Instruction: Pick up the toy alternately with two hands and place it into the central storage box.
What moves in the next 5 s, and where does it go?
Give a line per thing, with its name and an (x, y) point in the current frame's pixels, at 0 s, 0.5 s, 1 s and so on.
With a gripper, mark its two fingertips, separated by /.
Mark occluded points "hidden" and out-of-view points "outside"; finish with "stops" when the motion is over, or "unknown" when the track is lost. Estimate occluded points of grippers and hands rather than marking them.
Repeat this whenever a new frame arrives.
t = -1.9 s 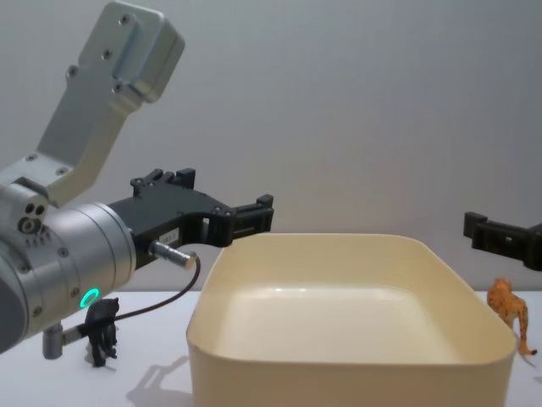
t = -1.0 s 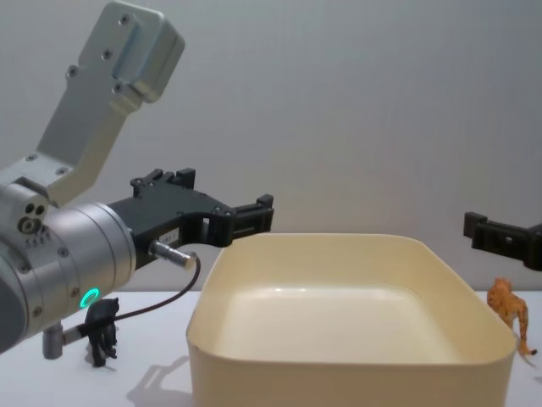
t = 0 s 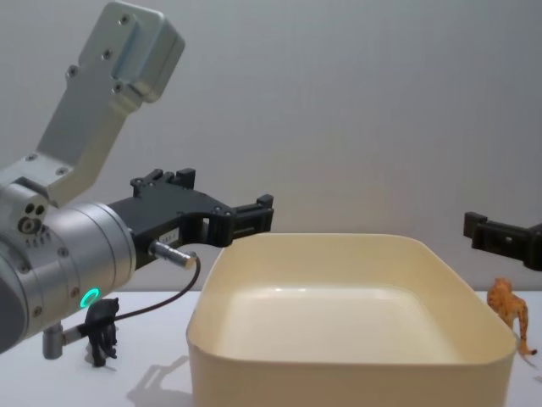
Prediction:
yellow toy lioness: hidden hidden hidden hidden hidden hidden hidden hidden hidden (518, 210) (458, 264)
right gripper: (468, 225)/(540, 214) (480, 227)/(540, 215) (502, 229)/(540, 217) outside outside outside outside outside outside (497, 214)/(517, 209) (436, 211)/(470, 200)

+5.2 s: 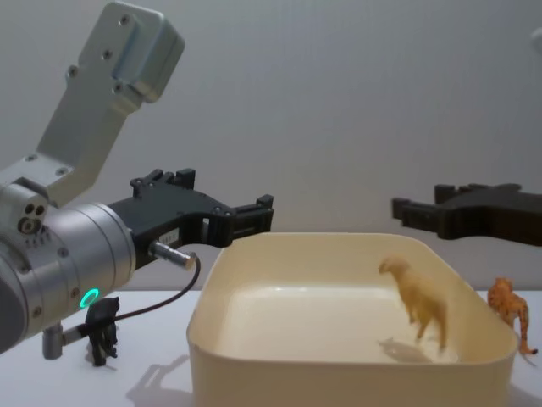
yellow toy lioness: (418, 299) (396, 349) stops
orange toy tiger: (510, 312) (510, 312) (510, 312) (510, 312) (510, 312) (510, 312) (510, 310) (508, 298) (507, 287) (484, 234) (443, 171)
right gripper: (395, 209)/(439, 195) (412, 203)/(475, 185) (517, 206)/(540, 192) outside (524, 282)/(540, 269) (500, 301)/(540, 287) (487, 306)/(540, 291) (490, 295)/(529, 284) (492, 285)/(519, 277) (471, 231)/(495, 224) (433, 166)/(457, 159)

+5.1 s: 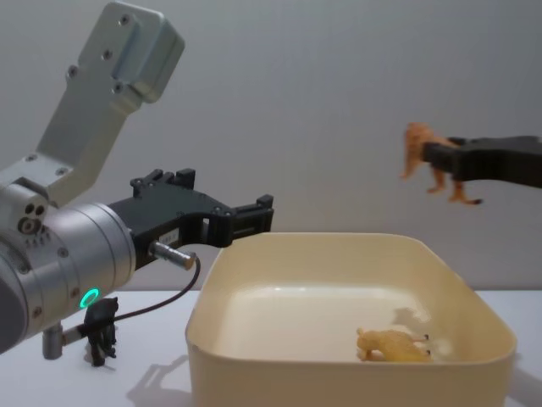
orange toy tiger: (434, 159) (321, 327) stops
black toy panther: (102, 329) (102, 329) (102, 329) (102, 329) (102, 329) (102, 329) (102, 329) (102, 329) (102, 329) (98, 329) (108, 281)
left gripper: (188, 178)/(267, 206) (188, 178)/(267, 206) (188, 178)/(267, 206) (181, 182)/(260, 208) (165, 190)/(245, 214) (119, 219)/(202, 236) (87, 259)/(171, 268) (69, 289)/(153, 295) (60, 309)/(140, 313) (86, 316)/(122, 318) (106, 269)/(131, 270)
right gripper: (426, 153)/(450, 147) (336, 168)/(378, 159) (374, 157)/(434, 145) (432, 145)/(494, 133) (479, 134)/(540, 123) (487, 132)/(540, 121) stops

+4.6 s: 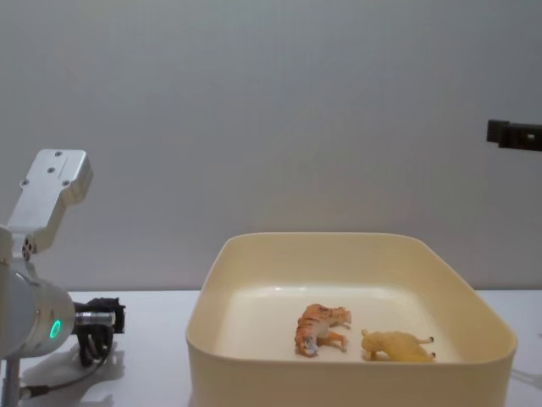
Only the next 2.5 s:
black toy panther: (97, 329) (111, 269) (161, 205) (202, 234) (241, 287) (264, 318)
left gripper: (93, 316)/(119, 318) (109, 257)/(134, 259) (161, 190)/(184, 191) (203, 178)/(238, 180) (242, 178)/(294, 183) (266, 179)/(327, 184)

